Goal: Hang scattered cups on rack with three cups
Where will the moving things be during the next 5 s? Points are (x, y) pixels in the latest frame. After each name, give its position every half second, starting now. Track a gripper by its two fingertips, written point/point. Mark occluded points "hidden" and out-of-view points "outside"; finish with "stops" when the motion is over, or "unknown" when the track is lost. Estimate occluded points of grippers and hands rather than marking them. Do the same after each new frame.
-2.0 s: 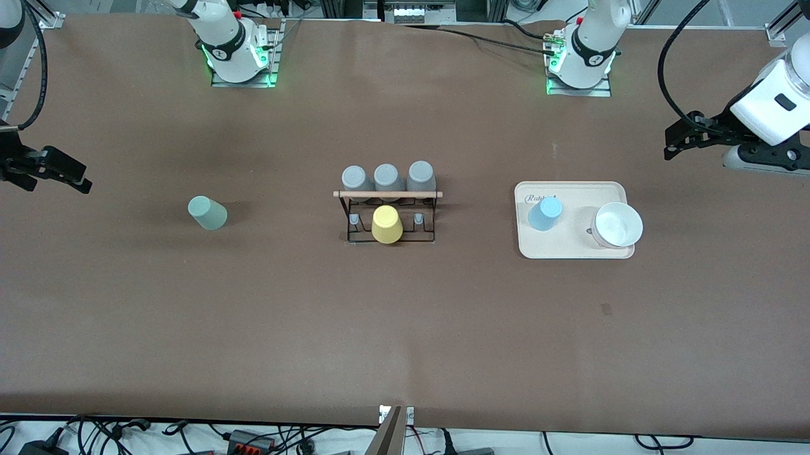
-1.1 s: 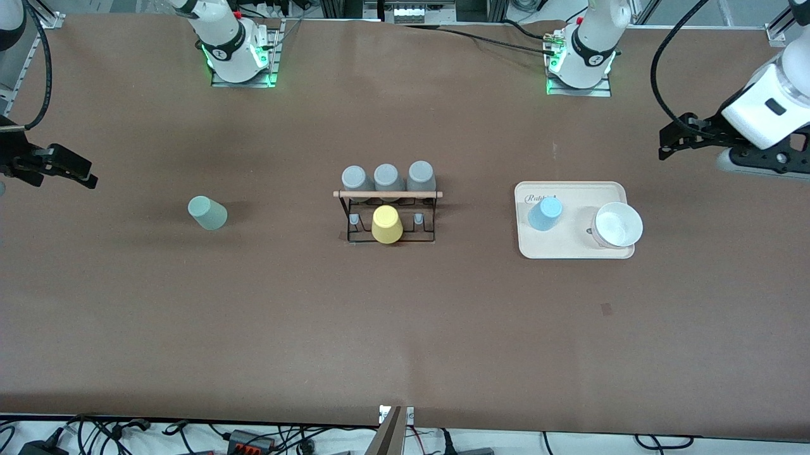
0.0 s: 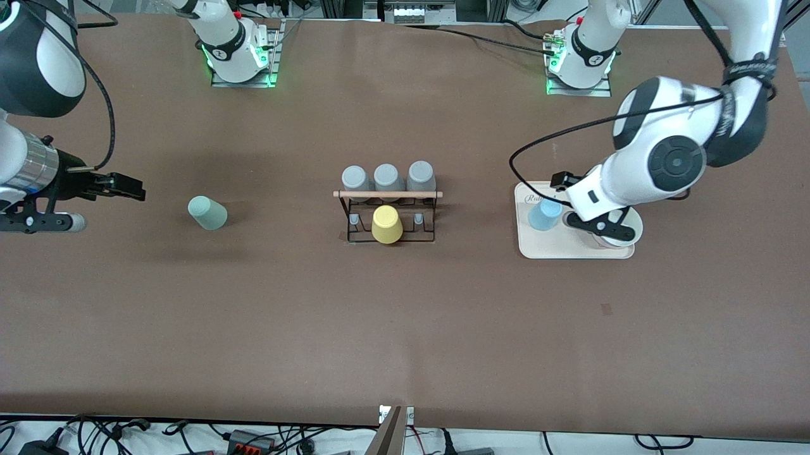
robot's left gripper: (559, 188)/(598, 198) (539, 193)/(573, 202) (533, 200)/(566, 209) (529, 208)/(561, 217) (531, 208)/(559, 216) (534, 210)/(556, 217) (544, 208)/(568, 215) (553, 214)/(582, 221) (473, 221)/(503, 223) (421, 216)/(449, 214) (403, 212)/(430, 211)
robot's right gripper: (97, 196)/(142, 196) (137, 199)/(176, 202) (167, 201)/(202, 204) (175, 199)/(208, 203) (179, 201)/(211, 205) (181, 204)/(213, 208) (180, 204)/(213, 208) (181, 204)/(213, 208) (183, 205)/(212, 208) (188, 206)/(209, 208) (184, 208)/(206, 210)

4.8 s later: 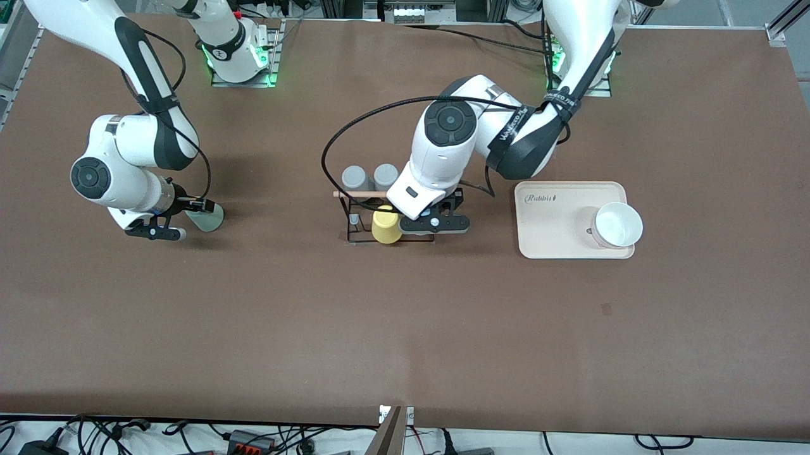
pale green cup: (204, 215) (195, 215) (198, 205) (203, 198) (211, 199) (227, 202) (272, 211) (316, 219) (339, 223) (348, 225) (350, 226)
robot's left gripper: (407, 212)/(434, 212) (406, 215)/(433, 214) (409, 215)/(435, 214) (408, 218)/(433, 218) (408, 220)/(434, 220) (403, 219)/(440, 219) (420, 224)/(460, 225) (520, 206)/(568, 210) (584, 190)/(636, 199) (629, 185)/(677, 196) (651, 193)/(702, 199)
robot's right gripper: (187, 206)/(209, 209) (177, 205)/(200, 207) (162, 190)/(188, 190) (185, 189)/(212, 189) (191, 192)/(217, 191) (203, 193)/(229, 193) (248, 197)/(275, 200) (303, 204)/(329, 209) (324, 207)/(349, 212) (332, 211)/(356, 216) (339, 213)/(363, 218)

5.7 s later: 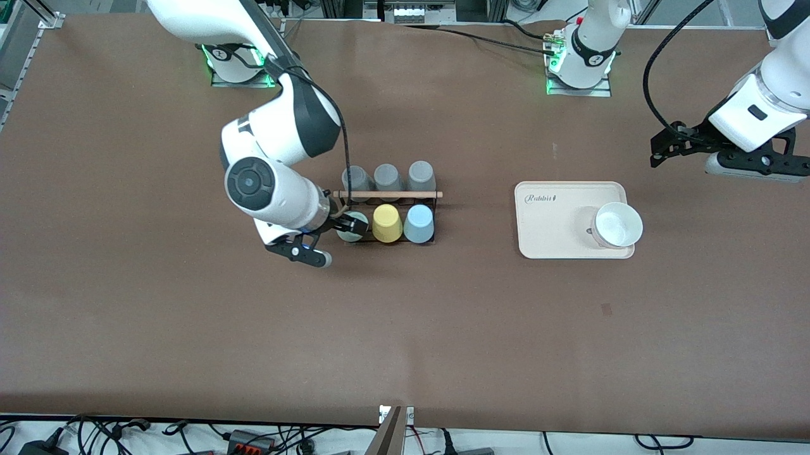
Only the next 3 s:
robot's right gripper: (322, 218)/(357, 229) (235, 234)/(270, 249) (144, 224)/(189, 231) (108, 174)/(154, 179) (102, 175)/(150, 179) (95, 174)/(143, 178) unknown

